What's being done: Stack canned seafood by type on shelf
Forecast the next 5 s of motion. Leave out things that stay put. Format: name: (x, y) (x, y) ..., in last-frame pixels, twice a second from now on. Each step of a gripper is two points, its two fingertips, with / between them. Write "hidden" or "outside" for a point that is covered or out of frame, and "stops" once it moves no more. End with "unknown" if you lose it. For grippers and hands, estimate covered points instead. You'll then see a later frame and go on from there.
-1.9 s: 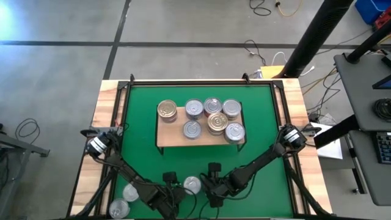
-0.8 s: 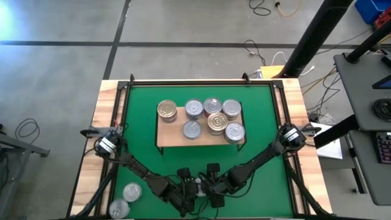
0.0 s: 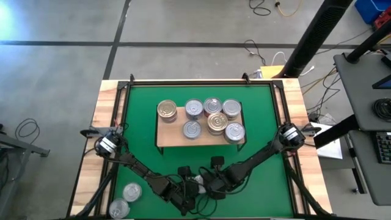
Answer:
short silver-lidded can: (198, 185) (199, 187) (199, 188) (200, 188) (185, 176) (173, 154) (165, 136) (172, 139) (173, 140) (172, 139) (168, 137)
robot's left gripper: (197, 177)/(199, 193) (202, 176)/(204, 193) (206, 176)/(207, 194) (206, 173)/(210, 189) (183, 173)/(192, 188) (162, 142)/(172, 157) (162, 125)/(171, 139) (168, 130)/(176, 145) (166, 131)/(175, 146) (166, 132)/(174, 147) (163, 132)/(172, 148)
robot's right gripper: (210, 185)/(210, 170) (206, 185)/(207, 171) (208, 186)/(207, 171) (209, 185)/(209, 172) (203, 188)/(203, 180) (177, 151)/(177, 151) (168, 131)/(168, 131) (169, 138)/(169, 138) (170, 139)/(170, 139) (174, 141)/(174, 141) (175, 137)/(175, 137)

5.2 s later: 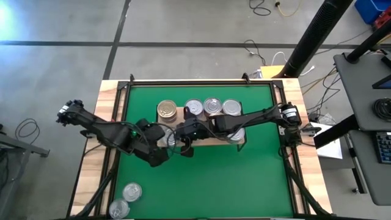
short can with teal label: (132, 192) hidden hidden (137, 195) (148, 203) (155, 208) (161, 204) (175, 195) (180, 191) stops
robot's left gripper: (159, 131)/(168, 147) (150, 157)/(159, 173) (127, 186)/(140, 197) (119, 199)/(123, 202) (137, 201)/(137, 201) (139, 210)/(139, 210) (147, 207)/(147, 207) (175, 190)/(175, 190) (161, 206)/(162, 210) (159, 201)/(164, 215) (164, 194)/(170, 208)
robot's right gripper: (175, 136)/(175, 136) (172, 131)/(172, 131) (175, 130)/(175, 130) (200, 165)/(200, 165) (213, 193)/(213, 193) (213, 194)/(213, 194) (212, 190)/(212, 190) (214, 190)/(214, 190) (210, 205)/(210, 200) (204, 211)/(205, 198) (198, 203)/(201, 186)

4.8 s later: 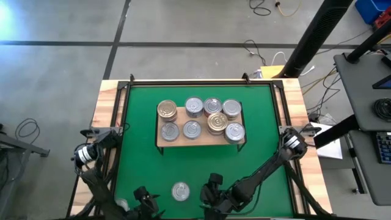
short can with teal label: (180, 191) (180, 191) (180, 187) (183, 188) (186, 189) (186, 192) (179, 192) (179, 177) (184, 151) (187, 134) (189, 130)
robot's left gripper: (159, 198)/(165, 211) (169, 189)/(175, 204) (175, 182)/(180, 198) (182, 180)/(187, 196) (185, 181)/(191, 197) (182, 185)/(187, 201) (175, 187)/(181, 203) (172, 171)/(180, 187) (178, 144)/(188, 160) (178, 130)/(189, 144) (182, 125)/(194, 138)
robot's right gripper: (200, 208)/(203, 190) (194, 195)/(199, 179) (189, 187)/(197, 173) (188, 190)/(193, 175) (188, 198)/(190, 182) (191, 202)/(190, 185) (192, 202)/(191, 185) (190, 189)/(191, 169) (190, 172)/(192, 151) (192, 147)/(193, 128) (190, 132)/(191, 126)

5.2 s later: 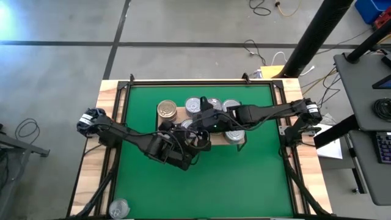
short silver-lidded can: (119, 209) (119, 209) (119, 209) (119, 209) (119, 209) hidden hidden (150, 205) (157, 200) (169, 193) (180, 186)
robot's left gripper: (183, 124)/(195, 137) (187, 124)/(199, 137) (184, 121)/(196, 134) (176, 117)/(188, 131) (152, 159)/(156, 176) (115, 213)/(115, 214) (120, 215)/(120, 215) outside outside (138, 201)/(139, 217) (168, 183)/(169, 198)
robot's right gripper: (189, 128)/(189, 127) (192, 129)/(192, 129) (192, 129)/(192, 129) (190, 129)/(190, 129) (184, 128)/(184, 128) (184, 148)/(184, 148) (193, 158)/(193, 158) (205, 159)/(205, 158) (211, 164)/(211, 163) (218, 195)/(218, 195) (222, 201)/(222, 196)

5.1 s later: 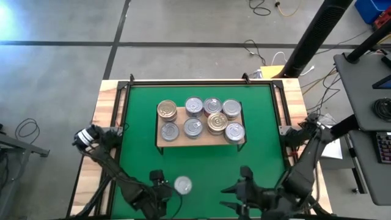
short can with teal label: (193, 127) (193, 127) (193, 127) (193, 127) (193, 127) (193, 127) (193, 127) (193, 127) (193, 127) (195, 128) (201, 133)
short silver-lidded can: (183, 185) (183, 185) (183, 185) (180, 186) (179, 186) (172, 181) (159, 144) (165, 133) (169, 132) (166, 132) (164, 132)
robot's left gripper: (168, 184)/(170, 199) (161, 189)/(164, 204) (170, 187)/(175, 202) (174, 180)/(182, 194) (180, 176)/(189, 191) (170, 174)/(180, 188) (157, 137)/(165, 154) (164, 123)/(171, 138) (169, 124)/(176, 140) (161, 125)/(167, 142) (160, 125)/(167, 142)
robot's right gripper: (221, 202)/(222, 194) (209, 214)/(214, 195) (199, 187)/(208, 176) (189, 180)/(197, 170) (187, 183)/(194, 171) (190, 185)/(195, 172) (186, 155)/(186, 148) (171, 123)/(171, 123) (168, 130)/(168, 130) (173, 131)/(173, 131) (173, 130)/(173, 130)

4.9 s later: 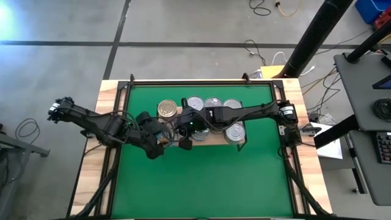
short can with teal label: (200, 132) (206, 142) (217, 171) (216, 174) (214, 175) (214, 175) (215, 174) stops
robot's left gripper: (160, 125)/(167, 142) (161, 127)/(168, 143) (166, 130)/(174, 147) (166, 126)/(175, 142) (163, 123)/(172, 138) (166, 126)/(174, 141) (165, 128)/(173, 143) (168, 129)/(177, 143) (164, 128)/(173, 142) (164, 129)/(172, 145) (157, 131)/(163, 147)
robot's right gripper: (174, 131)/(174, 131) (174, 129)/(174, 129) (170, 129)/(170, 129) (166, 134)/(166, 134) (165, 132)/(165, 132) (167, 133)/(167, 133) (166, 134)/(166, 134) (166, 133)/(166, 133) (165, 133)/(165, 133) (166, 135)/(166, 135) (167, 136)/(167, 136)

